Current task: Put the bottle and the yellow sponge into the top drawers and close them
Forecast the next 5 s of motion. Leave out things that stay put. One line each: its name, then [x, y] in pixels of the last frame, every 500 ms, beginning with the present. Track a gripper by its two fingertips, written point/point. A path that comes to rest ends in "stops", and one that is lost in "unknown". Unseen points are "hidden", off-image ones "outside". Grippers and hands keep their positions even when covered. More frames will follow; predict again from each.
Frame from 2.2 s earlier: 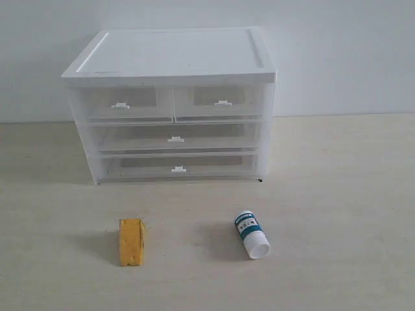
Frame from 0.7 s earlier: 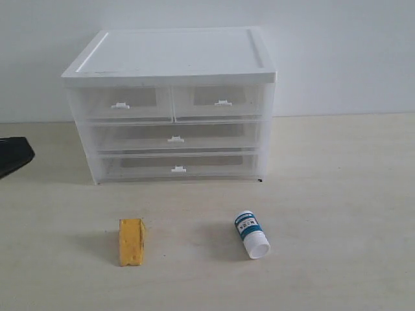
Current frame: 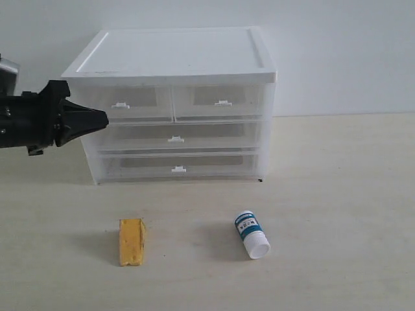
small clear plastic drawer: [219, 98] [219, 98] [219, 98] [219, 98] [219, 98] [219, 98] [219, 98] [220, 101] [223, 111] [226, 122] [229, 129]
robot's left gripper: [109, 122]/[110, 120] [123, 119]/[124, 118] [117, 124]/[126, 107] [133, 114]/[151, 98] [121, 122]/[143, 109] stops
robot's right gripper: outside [352, 42]/[352, 42] [289, 56]/[289, 56] [278, 118]/[279, 128] [237, 108]/[240, 127] [227, 103]/[228, 122] [225, 91]/[226, 111] [227, 102]/[227, 103] [227, 108]/[227, 109] [233, 142]/[233, 142] [233, 146]/[236, 152]

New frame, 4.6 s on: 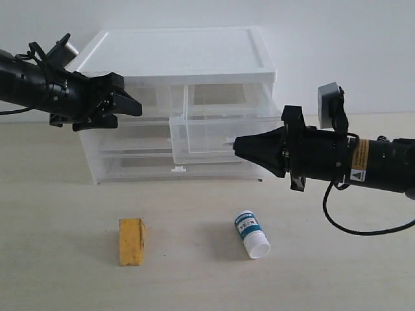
white bottle with teal label: [252, 235] [252, 235] [252, 235] [252, 235] [252, 235] [256, 234] [219, 226] [189, 127] [227, 66] [219, 141] [219, 141]
small clear plastic drawer: [227, 124] [229, 130] [231, 136] stops
robot's right gripper: [234, 145]/[234, 146] [230, 143]/[237, 158] [226, 187]/[239, 194] [241, 215]/[261, 207] [238, 220]/[262, 207] [245, 237]/[261, 227] [213, 233]/[226, 226] [179, 134]/[188, 137] [215, 65]/[233, 71] [211, 78]/[239, 85] [223, 130]/[250, 134]

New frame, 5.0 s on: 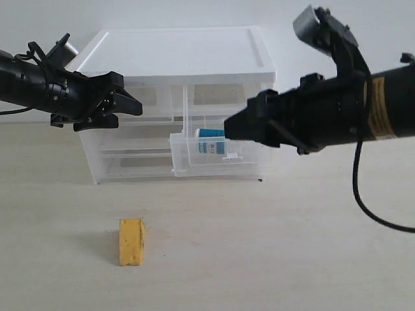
white bottle with teal label: [219, 141] [219, 141] [219, 133] [218, 115] [217, 113] [217, 113] [216, 104] [216, 98] stops
small clear plastic drawer: [231, 136] [231, 136] [230, 130] [226, 114] [224, 110] [224, 110] [222, 103] [220, 99] stops
robot's left gripper: [119, 121]/[142, 108] [119, 121]/[142, 108] [119, 121]/[142, 108] [120, 120]/[142, 107] [122, 123]/[144, 110] [125, 122]/[147, 109] [126, 122]/[147, 109] [126, 122]/[148, 109] [126, 123]/[148, 111] [126, 117]/[140, 99] [133, 119]/[140, 99]
robot's right gripper: [223, 130]/[250, 134] [228, 175]/[256, 172] [217, 146]/[245, 145] [212, 97]/[241, 99] [204, 108]/[232, 109] [224, 135]/[252, 134] [211, 123]/[238, 123] [198, 112]/[223, 112] [173, 115]/[198, 117] [178, 140]/[203, 141] [199, 126]/[224, 125]

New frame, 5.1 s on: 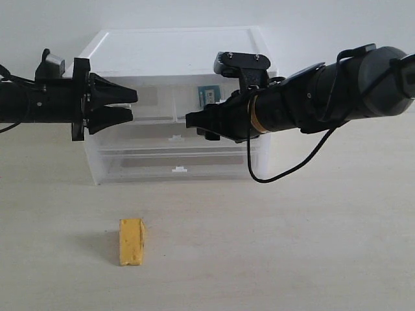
white bottle with teal label: [216, 97] [216, 97] [216, 97] [216, 97] [216, 97] [216, 97] [215, 97] [213, 98] [211, 98] hidden [206, 98]
small clear plastic drawer: [219, 98] [219, 98] [219, 98] [219, 98] [219, 98] [219, 98] [219, 99] [216, 100] [214, 100] [213, 100] [208, 100]
small clear plastic drawer: [126, 101] [126, 101] [126, 101] [126, 101] [126, 101] [125, 102] [121, 109] [115, 118] [113, 122] [112, 122] [110, 121]
white plastic drawer cabinet: [174, 105] [174, 105] [174, 105] [174, 105] [174, 105] [174, 105] [173, 106] [168, 108] [165, 110] [164, 110] [161, 108]
robot's left gripper: [135, 114]/[140, 95] [137, 103]/[137, 101] [131, 119]/[133, 98] [131, 117]/[133, 101] [131, 111]/[132, 108] [131, 113]/[131, 110] [125, 124]/[126, 121] [120, 140]/[121, 136] [117, 146]/[118, 143] stops
robot's right gripper: [198, 126]/[223, 125] [197, 126]/[222, 125] [195, 126]/[220, 126] [195, 120]/[220, 119] [195, 120]/[220, 119] [196, 119]/[221, 118] [197, 118]/[222, 117] [195, 120]/[220, 118] [189, 118]/[214, 120] [176, 100]/[200, 110] [177, 87]/[200, 101]

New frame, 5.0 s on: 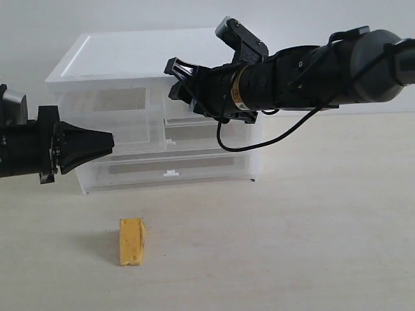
white bottle with teal label: [206, 98] [199, 97] stops
yellow sponge: [132, 242] [132, 242] [132, 242] [132, 242] [132, 242] [132, 242] [132, 242] [132, 238] [131, 232] [98, 117] [77, 62]
small clear plastic drawer: [110, 121] [98, 120] [93, 120] stops
robot's left gripper: [115, 146]/[116, 143] [117, 160]/[118, 159] [100, 164]/[101, 163] [83, 185]/[84, 184] [76, 204]/[77, 203] [73, 206]/[74, 205] stops
robot's right gripper: [177, 87]/[200, 101] [176, 82]/[200, 95] [176, 97]/[200, 108] [169, 152]/[194, 157] [145, 208]/[174, 204] [116, 230]/[147, 220] [115, 234]/[146, 225] [118, 237]/[147, 230] [116, 232]/[137, 226] [71, 183]/[99, 176] [50, 60]/[79, 58]

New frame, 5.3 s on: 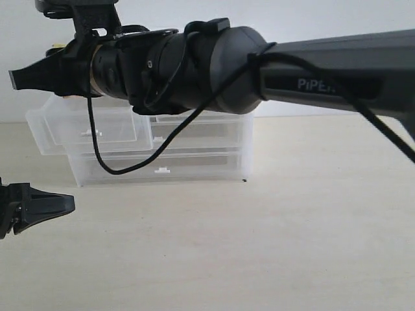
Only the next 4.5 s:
yellow sponge: [71, 71] [94, 79] [94, 92] [97, 107] [97, 109] [97, 110] [98, 114] [96, 121] [96, 125] hidden
robot's right gripper: [52, 69]/[78, 66] [79, 76]/[103, 73] [78, 90]/[101, 88] [73, 93]/[106, 90] [53, 65]/[90, 66] [109, 69]/[109, 69] [113, 95]/[113, 95] [59, 90]/[60, 90] [103, 98]/[104, 98] [94, 157]/[95, 157]

